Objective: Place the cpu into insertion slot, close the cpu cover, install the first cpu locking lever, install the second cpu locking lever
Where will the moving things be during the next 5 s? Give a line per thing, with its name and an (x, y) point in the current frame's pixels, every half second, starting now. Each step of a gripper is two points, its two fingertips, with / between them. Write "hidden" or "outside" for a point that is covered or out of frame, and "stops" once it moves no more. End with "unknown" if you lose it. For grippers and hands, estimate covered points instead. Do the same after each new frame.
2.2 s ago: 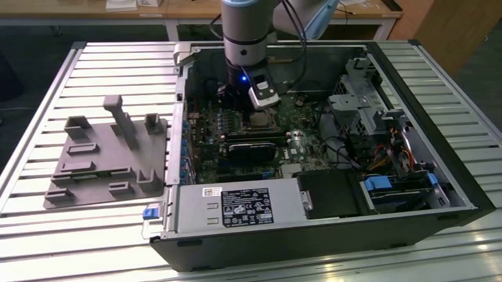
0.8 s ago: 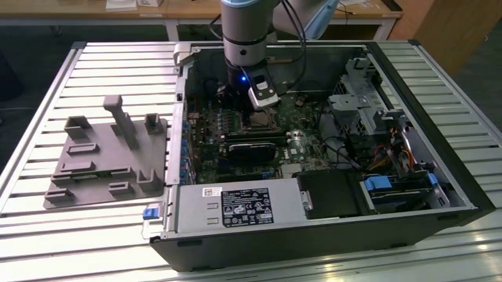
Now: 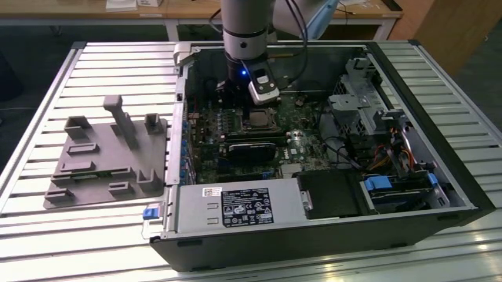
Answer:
gripper: (247, 121)/(247, 121) (247, 119)/(247, 119) (248, 119)/(248, 119) (253, 119)/(252, 119) (257, 119)/(257, 119) (259, 119)/(259, 119) (259, 116)/(259, 116) (259, 112)/(259, 112) stops

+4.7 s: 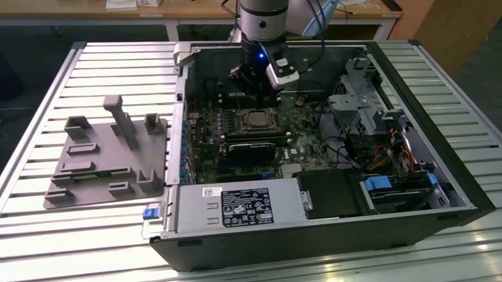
gripper: (260, 111)/(259, 111) (260, 111)/(259, 111) (258, 111)/(258, 111) (252, 111)/(252, 111) (245, 111)/(245, 111) (239, 112)/(238, 112) (234, 111)/(234, 111) (230, 109)/(230, 109) (229, 105)/(229, 105) (229, 100)/(229, 100) (229, 96)/(228, 96)

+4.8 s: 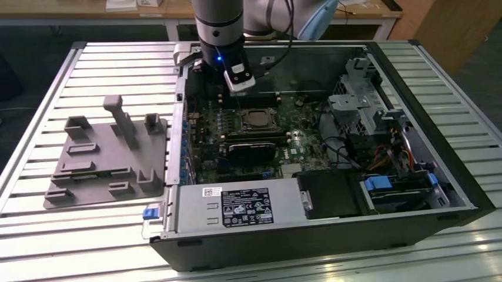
metal cpu locking lever: (237, 98) (238, 98) (238, 97) (244, 97) (252, 102) stops
gripper: (229, 97)/(229, 97) (229, 96)/(229, 96) (233, 96)/(233, 96) (238, 95)/(238, 95) (243, 95)/(242, 95) (243, 95)/(243, 95) (247, 95)/(246, 95) (250, 95)/(250, 95) (251, 96)/(251, 96) stops

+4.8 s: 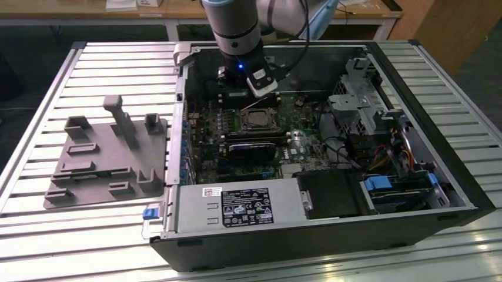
gripper: (253, 99)/(253, 99) (255, 100)/(255, 100) (257, 101)/(257, 101) (258, 102)/(257, 102) (258, 102)/(258, 102) (259, 103)/(259, 103) (259, 103)/(259, 103) stops

